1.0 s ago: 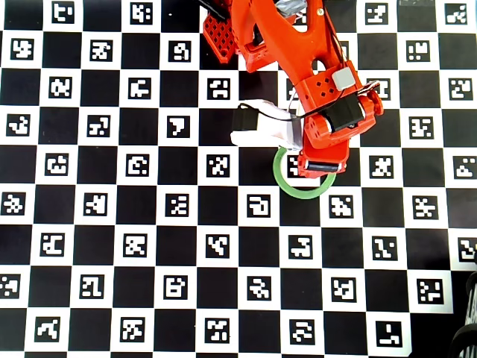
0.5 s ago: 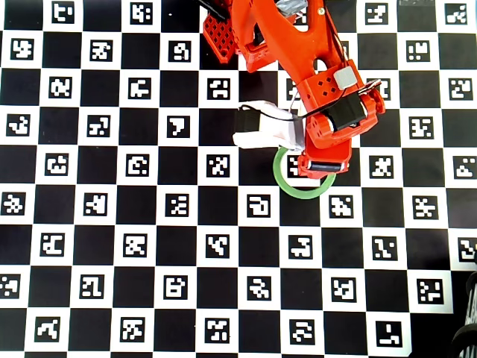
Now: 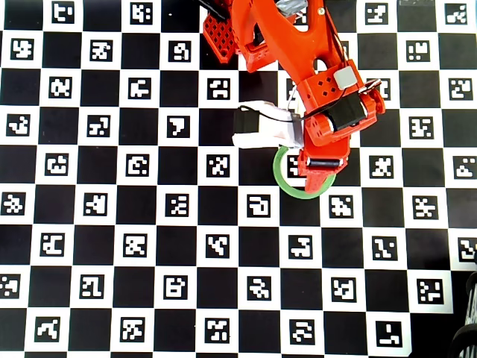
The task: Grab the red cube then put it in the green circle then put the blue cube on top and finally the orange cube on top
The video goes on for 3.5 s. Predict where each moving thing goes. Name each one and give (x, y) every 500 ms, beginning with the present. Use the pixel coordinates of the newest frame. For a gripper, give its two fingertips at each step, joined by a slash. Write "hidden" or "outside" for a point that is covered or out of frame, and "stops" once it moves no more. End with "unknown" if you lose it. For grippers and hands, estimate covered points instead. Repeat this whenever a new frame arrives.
red robot gripper: (318, 148)/(310, 192) (306, 148)/(300, 192) (281, 148)/(280, 175) (255, 148)/(259, 158) (239, 144)/(246, 145) (238, 133)/(247, 133) (238, 129)/(247, 131) (238, 129)/(247, 131)

